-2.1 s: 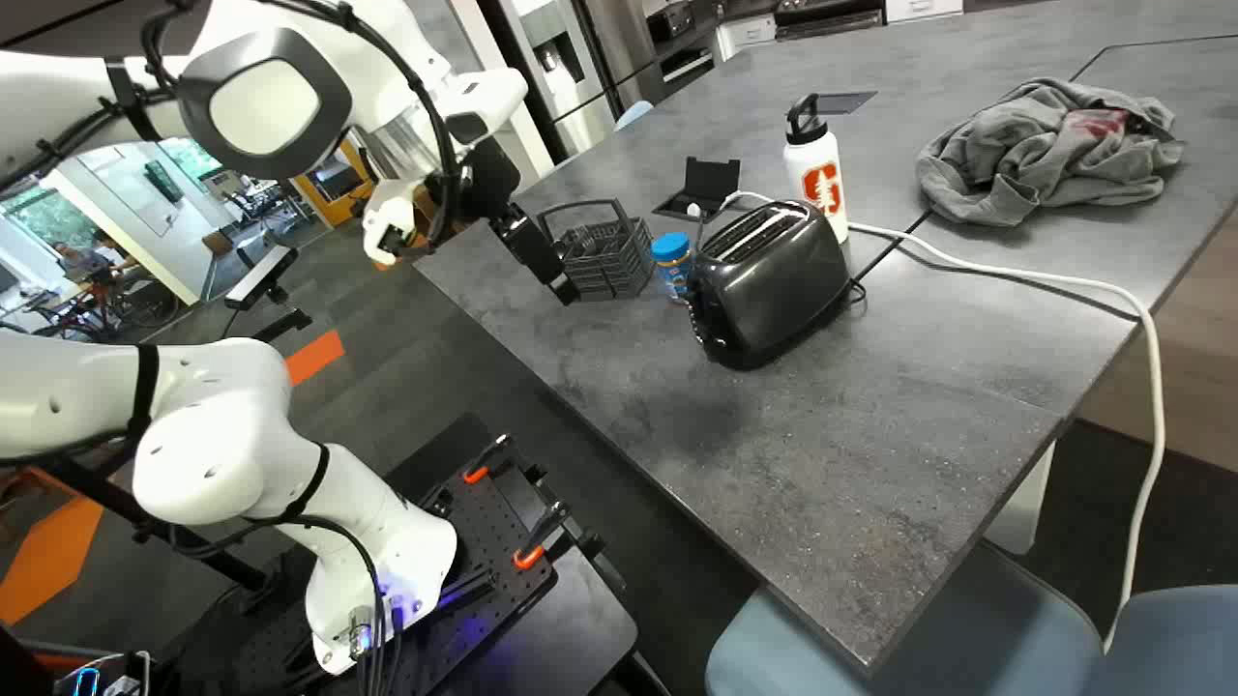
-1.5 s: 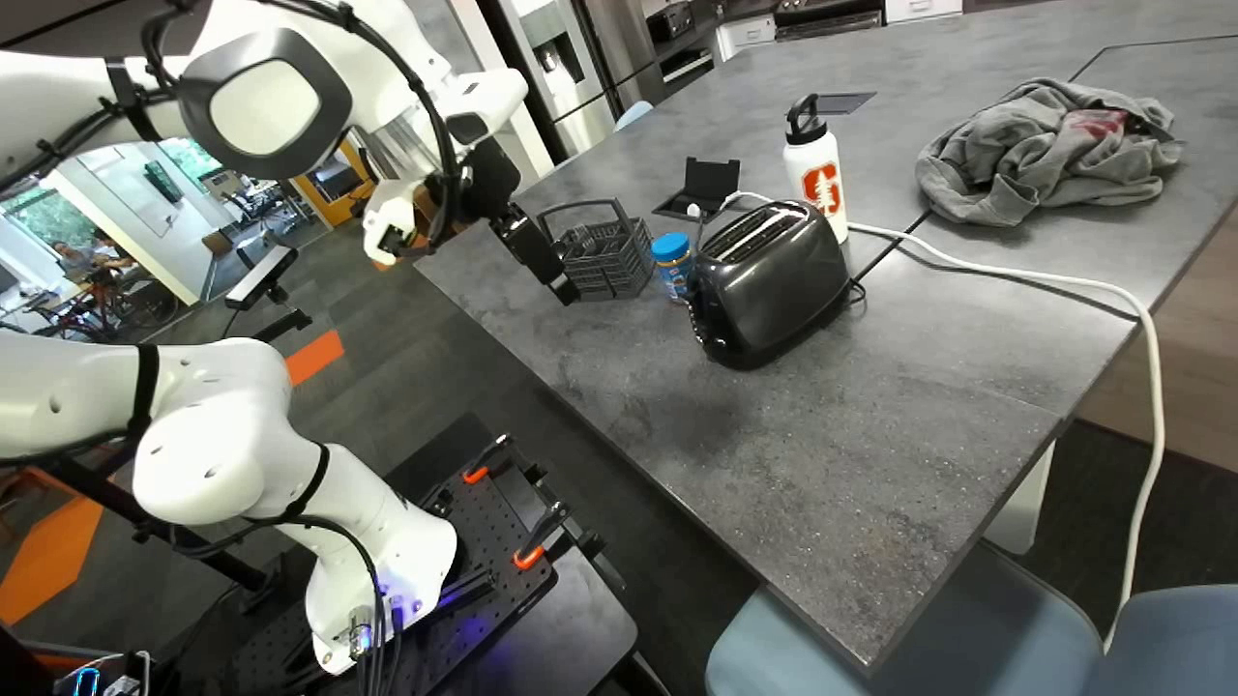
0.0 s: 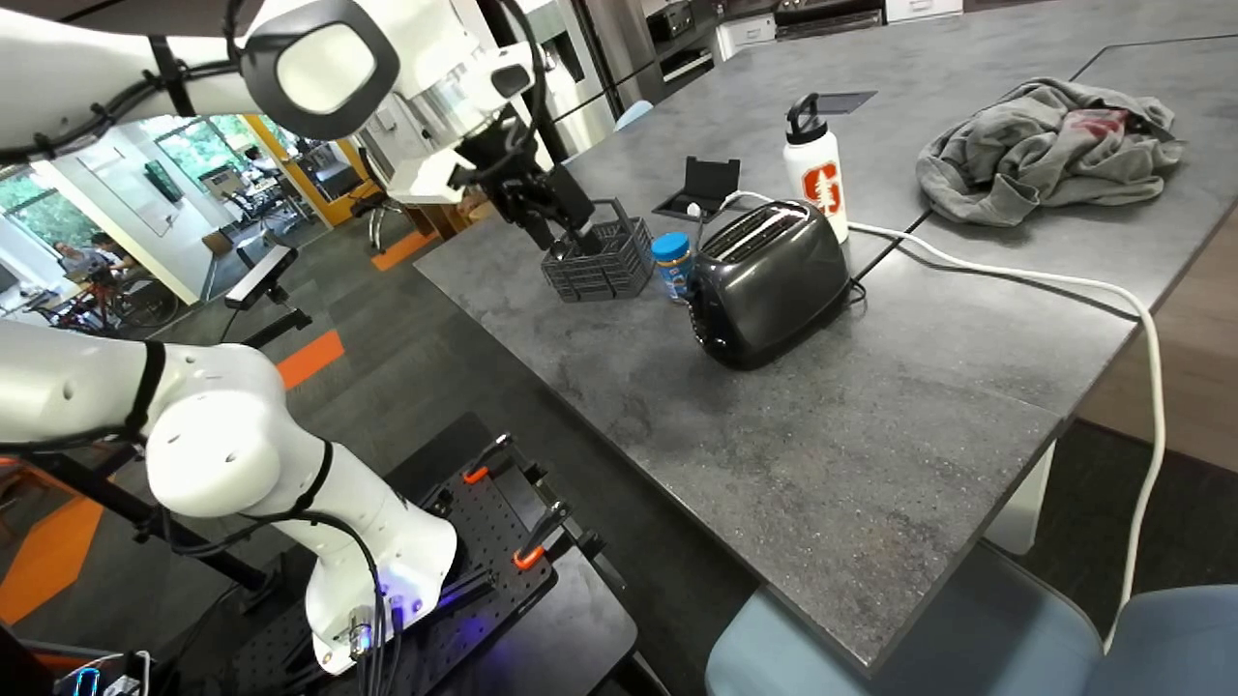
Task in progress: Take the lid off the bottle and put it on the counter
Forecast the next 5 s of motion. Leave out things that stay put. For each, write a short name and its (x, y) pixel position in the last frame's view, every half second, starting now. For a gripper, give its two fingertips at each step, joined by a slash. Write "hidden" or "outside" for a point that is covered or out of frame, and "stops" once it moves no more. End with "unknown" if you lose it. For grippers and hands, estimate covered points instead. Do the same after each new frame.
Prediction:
gripper: (594, 248)/(552, 245) (649, 206)/(593, 224) (652, 207)/(595, 225) (651, 207)/(601, 234) (676, 211)/(638, 242) (678, 214)/(641, 245) (681, 221)/(646, 251) (690, 221)/(656, 250) (690, 227)/(657, 254) stops

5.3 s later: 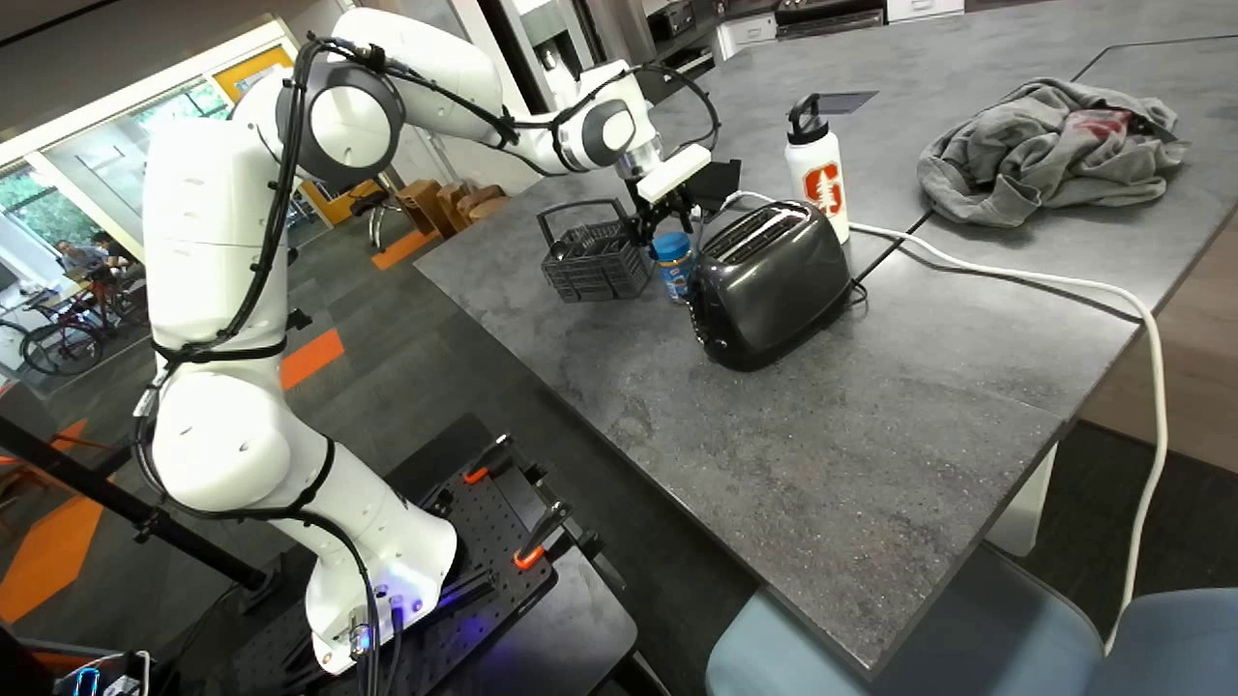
blue jar lid: (669, 246) (671, 243) (669, 242) (657, 226) (641, 214) (604, 226) (595, 266) (607, 313) (615, 329) (624, 342) (629, 347)
gripper: (688, 233)/(657, 258) (685, 238)/(660, 258) (683, 237)/(658, 257) (675, 215)/(651, 237) (654, 203)/(630, 226) (615, 216)/(587, 241) (613, 256)/(585, 287) (625, 305)/(593, 333) (629, 325)/(599, 350) (639, 332)/(613, 357) (643, 334)/(619, 360)

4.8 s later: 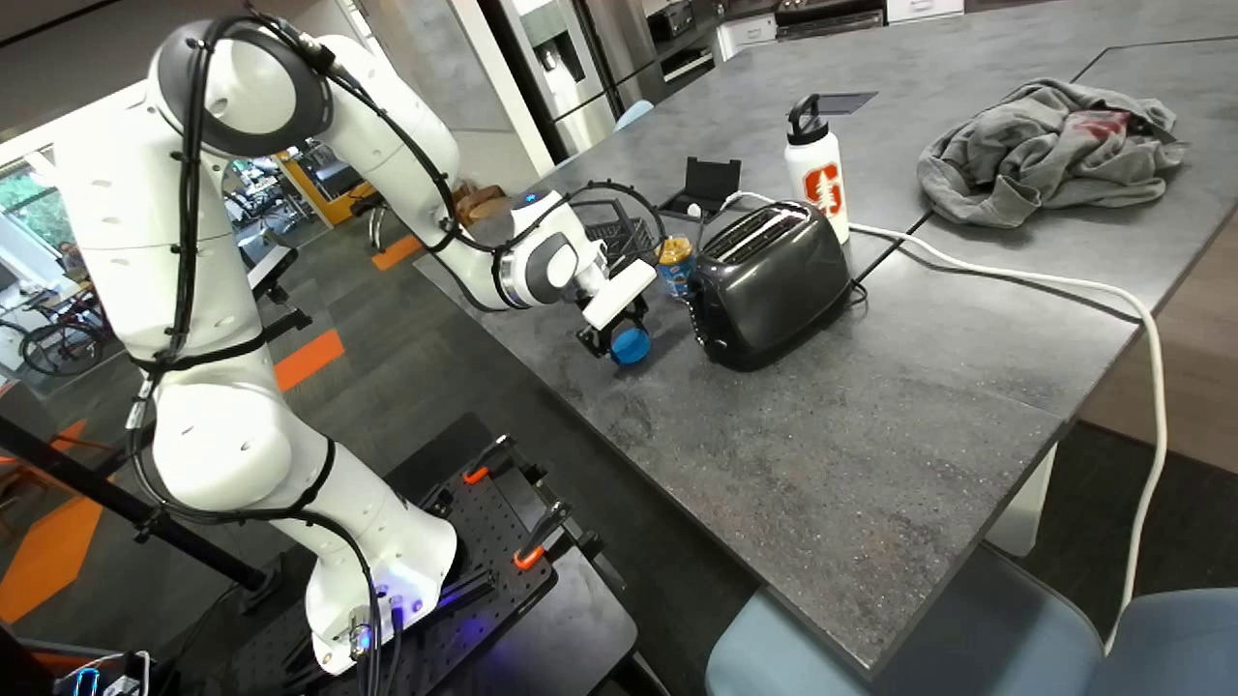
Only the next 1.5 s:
gripper: (643, 334)/(619, 359) (637, 324)/(609, 355) (628, 271)/(602, 306) (606, 227)/(576, 263)

